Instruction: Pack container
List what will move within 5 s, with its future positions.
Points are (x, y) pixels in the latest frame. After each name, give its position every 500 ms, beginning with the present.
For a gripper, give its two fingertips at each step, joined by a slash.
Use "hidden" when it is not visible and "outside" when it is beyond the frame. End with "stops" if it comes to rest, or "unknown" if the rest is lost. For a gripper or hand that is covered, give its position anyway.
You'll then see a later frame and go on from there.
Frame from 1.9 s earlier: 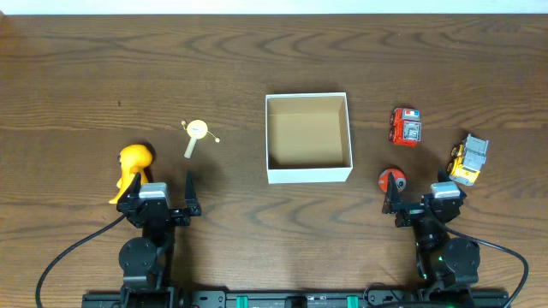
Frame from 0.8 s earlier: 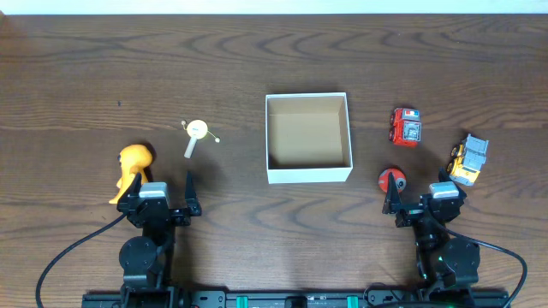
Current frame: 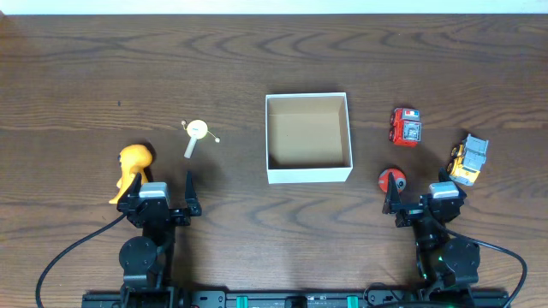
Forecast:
robot's left gripper: (141, 175)/(187, 173) (141, 175)/(187, 173) (141, 175)/(187, 173) (144, 183)/(186, 175) (133, 171)/(178, 157) (139, 165)/(184, 150) stops
robot's right gripper: (390, 173)/(438, 169) (390, 173)/(438, 169) (390, 173)/(438, 169) (391, 171)/(433, 171) (395, 134)/(442, 138) (408, 85)/(456, 94) (396, 111)/(436, 121) (388, 125)/(426, 134) (391, 125)/(421, 133) stops

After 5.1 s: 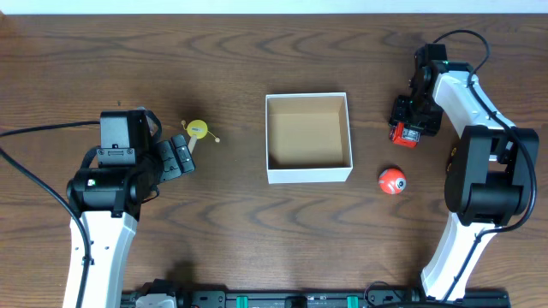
red toy fire truck: (408, 128) (411, 105) (329, 98) (320, 125) (325, 125) (324, 131) stops
robot's right gripper: (394, 125)/(417, 131) (393, 95)/(418, 100) (311, 97)/(338, 96) (307, 122)/(331, 124) (313, 121)/(337, 124) (312, 129)/(337, 131) (308, 129)/(341, 131) (323, 100)/(363, 104) (455, 102)/(497, 130) (471, 127)/(512, 151) (462, 134)/(502, 155)

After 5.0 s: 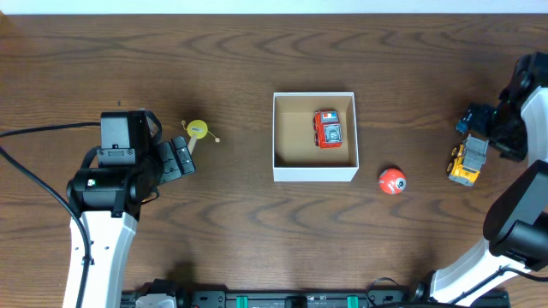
yellow and grey toy dump truck: (467, 160) (467, 160) (466, 161) (465, 163) (450, 122) (354, 107) (300, 116) (298, 124) (299, 125) (299, 128) (299, 130)
robot's right gripper: (462, 134)/(502, 155) (447, 152)/(485, 172) (447, 161)/(474, 176) (448, 163)/(472, 176) (436, 127)/(464, 137) (321, 106)/(348, 101) (289, 123)/(315, 119) (290, 136)/(314, 135) (289, 135)/(318, 134) (288, 134)/(318, 133) (286, 108)/(302, 106)

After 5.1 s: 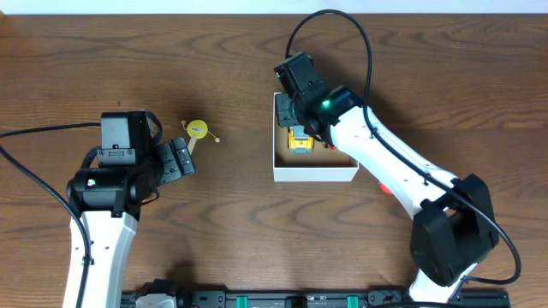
robot's right gripper: (289, 105)/(292, 104) (287, 112)/(287, 112) (287, 123)/(287, 123) (291, 121)/(291, 121) (290, 126)/(292, 125) (285, 120)/(289, 119) (281, 113)/(288, 112) (279, 120)/(288, 118) (272, 114)/(282, 111) (309, 84)/(322, 82) (331, 92)/(331, 92)

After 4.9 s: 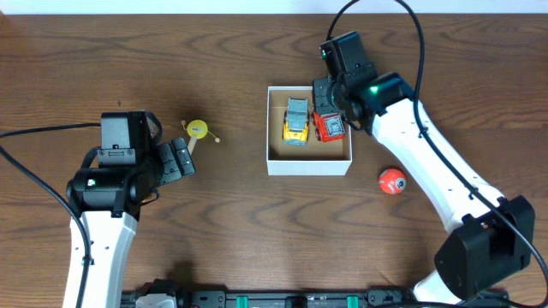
red ball with eye marking: (392, 181) (392, 181) (392, 181) (392, 181) (392, 181) (392, 181) (392, 181) (389, 169) (356, 125) (313, 84) hidden
robot's right gripper: (328, 91)/(329, 91) (346, 94)/(346, 94) (369, 96)/(369, 96) (401, 135)/(431, 147) (384, 151)/(427, 164) (376, 176)/(415, 188) (385, 178)/(403, 183) (387, 177)/(398, 181) (354, 105)/(366, 106) (284, 88)/(294, 84) (276, 102)/(286, 99)

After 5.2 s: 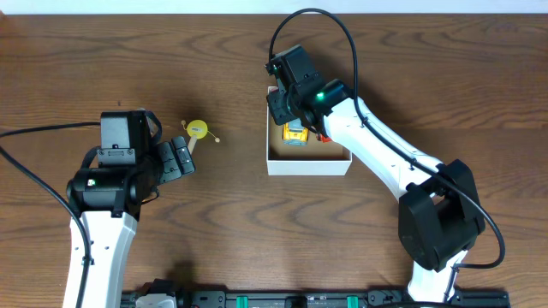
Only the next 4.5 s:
red ball with eye marking: hidden hidden (283, 99) (283, 99) (283, 101) (283, 102) (282, 105) (282, 109) stops
robot's right gripper: (275, 103)/(287, 98) (271, 105)/(291, 97) (271, 109)/(295, 100) (274, 106)/(290, 99) (284, 90)/(284, 90) (288, 88)/(288, 88) (285, 91)/(285, 91) (281, 108)/(281, 108) (286, 107)/(287, 107) (366, 69)/(413, 76)

